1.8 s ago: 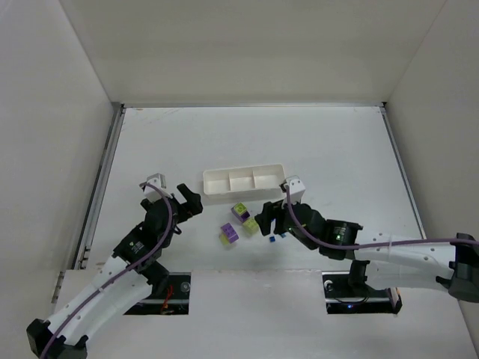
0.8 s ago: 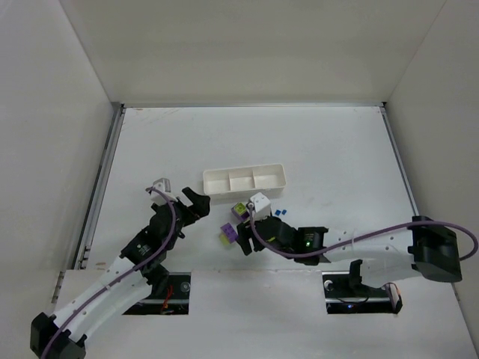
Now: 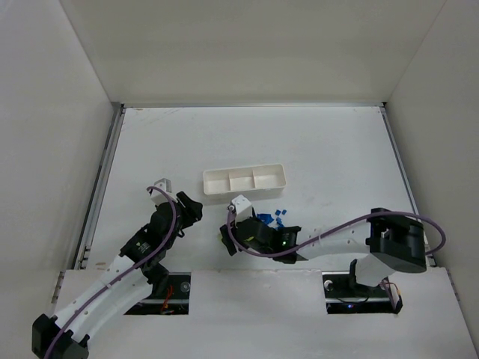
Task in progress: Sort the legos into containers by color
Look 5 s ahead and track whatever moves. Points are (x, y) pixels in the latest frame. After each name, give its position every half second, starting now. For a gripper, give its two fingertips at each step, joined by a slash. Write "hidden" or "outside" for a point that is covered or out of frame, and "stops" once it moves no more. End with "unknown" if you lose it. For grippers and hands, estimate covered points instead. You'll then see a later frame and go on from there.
lime green square brick: (225, 239) (224, 238) (236, 195) (236, 185) (233, 185) (230, 185) (228, 186) (230, 188) hidden hidden hidden
purple oval brick with orange print: hidden hidden (249, 178) (246, 181) (242, 181) (239, 179) (240, 178) (261, 171) (288, 167) (310, 165) (307, 167)
purple butterfly brick: hidden hidden (254, 177) (251, 180) (246, 182) (242, 181) (242, 181) (263, 173) (292, 168) (315, 165) (313, 167)
robot's left gripper: (189, 208)/(200, 204) (189, 209)/(201, 204) (197, 197)/(210, 193) (224, 191)/(235, 188) (230, 191)/(236, 184) (226, 183)/(228, 175) (227, 181)/(228, 176) (227, 184)/(230, 180) (254, 170)/(263, 167) (271, 175)/(282, 175) (270, 173)/(283, 173)
robot's right gripper: (223, 239)/(239, 227) (225, 237)/(232, 232) (241, 192)/(249, 191) (244, 188)/(249, 190) (239, 182)/(242, 185) (235, 181)/(236, 184) (236, 182)/(237, 185) (260, 173)/(261, 176) (281, 171)/(286, 174) (306, 168)/(311, 170) (304, 171)/(309, 173)

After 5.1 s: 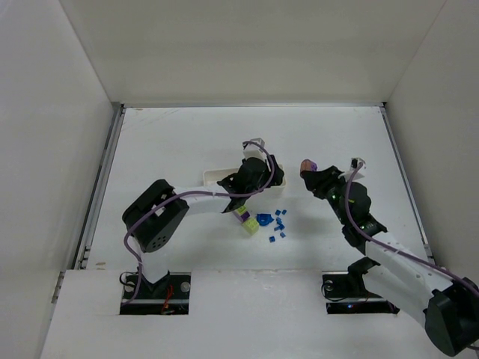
purple oval brick with orange print: (307, 168) (295, 176) (261, 188) (245, 183) (243, 181) (241, 181) (241, 181) (243, 182) (245, 183) (260, 175) (251, 176)
purple butterfly brick: (312, 168) (299, 176) (264, 188) (247, 184) (244, 183) (241, 183) (240, 183) (242, 184) (242, 185) (238, 189) (229, 184)
robot's left gripper: (268, 174)/(283, 173) (260, 171)/(274, 167) (244, 184)/(251, 179) (234, 180)/(237, 174) (234, 178)/(236, 173) (236, 180)/(239, 175) (237, 179)/(239, 176) (238, 181)/(240, 177) (239, 182)/(241, 178) (236, 187)/(238, 183) (226, 181)/(228, 177)
robot's right gripper: (303, 171)/(309, 174) (291, 179)/(297, 181) (259, 192)/(262, 193) (243, 186)/(245, 189) (240, 183)/(241, 187) (239, 183)/(240, 187) (238, 183)/(239, 188) (245, 182)/(246, 187) (246, 183)/(247, 186) (264, 175)/(266, 177) (250, 176)/(255, 177)

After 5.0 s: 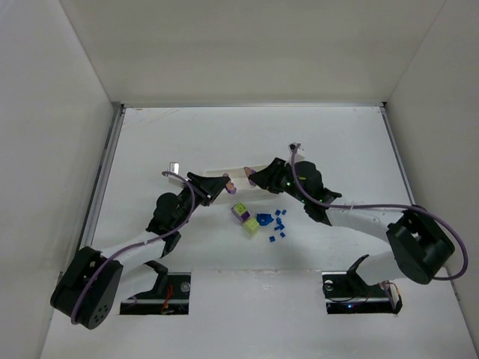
purple oval brick with orange print: (251, 176) (245, 179) (243, 183) stops
small lime green brick: (249, 227) (249, 227) (249, 227) (249, 227) (249, 227) (249, 227) (248, 227) (245, 212) (239, 201) (236, 196) (233, 195)
lime green sloped brick: (251, 226) (251, 226) (251, 226) (251, 226) (251, 226) (251, 226) (250, 225) (250, 210) (245, 199) (241, 193) (239, 192)
lime green studded brick: (252, 224) (252, 224) (252, 224) (252, 224) (252, 224) hidden hidden (254, 209) (250, 199) (247, 194) (244, 194)
robot's left gripper: (226, 181)/(228, 177) (218, 179)/(222, 176) (227, 173)/(233, 170) (232, 173)/(240, 172) (230, 173)/(245, 171) (226, 173)/(239, 171) (221, 185)/(232, 183) (219, 190)/(228, 188) (226, 193)/(233, 191) (228, 190)/(233, 188) (229, 187)/(233, 186)
robot's right gripper: (250, 176)/(255, 177) (243, 179)/(253, 180) (255, 172)/(261, 173) (258, 208)/(269, 206) (251, 229)/(268, 222) (245, 232)/(261, 223) (249, 230)/(257, 225) (251, 211)/(258, 208) (242, 203)/(246, 202) (240, 199)/(242, 200) (237, 197)/(238, 199)

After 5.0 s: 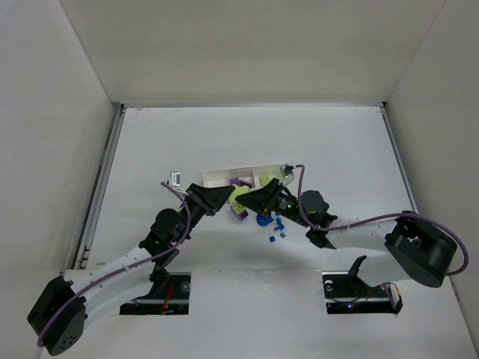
small lime green brick: (233, 195) (231, 196) (250, 184) hidden (275, 182) stops
lime green sloped brick: (239, 192) (257, 178) (279, 181) (289, 189) (288, 193) (275, 198) (261, 195) (256, 196) stops
lime green studded brick: (244, 194) (263, 181) (286, 184) (296, 191) (294, 194) (282, 199) (267, 196) (262, 196) (260, 197) stops
robot's left gripper: (229, 187)/(233, 186) (227, 187)/(230, 186) (246, 174)/(252, 172) (267, 168)/(275, 167) (264, 168)/(277, 167) (252, 184)/(262, 181) (251, 189)/(259, 186) (251, 190)/(254, 188) stops
robot's right gripper: (237, 197)/(238, 199) (255, 186)/(256, 188) (275, 188)/(280, 188) (286, 196)/(292, 196) (284, 198)/(290, 199) (272, 204)/(278, 204) (256, 202)/(263, 201) (252, 202)/(259, 201) (251, 202)/(260, 200) (252, 198)/(262, 197) (254, 199)/(261, 198)

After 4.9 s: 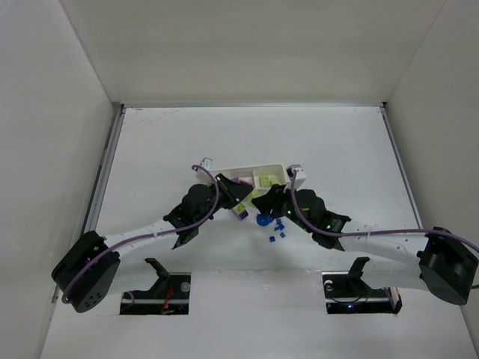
lime green sloped brick: (253, 195) (254, 189) (252, 183) (249, 181) (247, 180) (234, 177) (233, 179) (248, 181) (263, 177) hidden (260, 177)
lime green studded brick: (257, 197) (259, 191) (257, 187) (253, 186) (251, 185) (255, 187) (265, 181) (272, 177) (269, 181) stops
robot's left gripper: (250, 188)/(252, 187) (243, 186)/(251, 181) (240, 189)/(245, 184) (242, 183)/(244, 179) (242, 182)/(244, 179) (228, 178)/(229, 175) (227, 183)/(229, 180) (241, 184)/(245, 181) (259, 174)/(266, 173) (268, 173)/(277, 172) (251, 172)/(262, 171)
robot's right gripper: (253, 199)/(261, 198) (257, 193)/(263, 192) (253, 186)/(257, 187) (251, 182)/(253, 184) (249, 183)/(250, 186) (252, 184)/(254, 187) (266, 176)/(270, 179) (271, 167)/(282, 170) (290, 166)/(295, 168) (295, 165)/(303, 169) (288, 171)/(292, 172)

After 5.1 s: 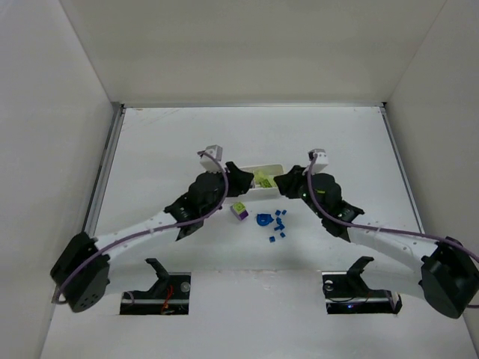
lime green square brick: (239, 207) (239, 207) hidden hidden (240, 189) (234, 184) (226, 177) (229, 178) (257, 178) (270, 178) (267, 179)
plain purple rounded brick: (239, 212) (239, 212) (239, 212) (240, 210) (236, 194) (226, 189) (217, 181) (213, 182) (211, 182) (233, 183) (246, 177)
robot's left gripper: (242, 175)/(252, 174) (209, 195)/(218, 193) (205, 201)/(213, 198) (204, 201)/(213, 198) (208, 196)/(218, 191) (216, 191)/(222, 185) (212, 184)/(216, 179) (215, 182)/(217, 179) (206, 181)/(208, 178) (231, 183)/(236, 181) (243, 172)/(251, 171)
robot's right gripper: (275, 177)/(281, 177) (240, 208)/(257, 198) (234, 212)/(247, 203) (237, 207)/(244, 203) (241, 183)/(248, 181) (231, 182)/(235, 184) (224, 177)/(226, 180) (223, 178)/(223, 182) (262, 174)/(264, 177) (273, 174)/(280, 176) (277, 175)/(287, 176)

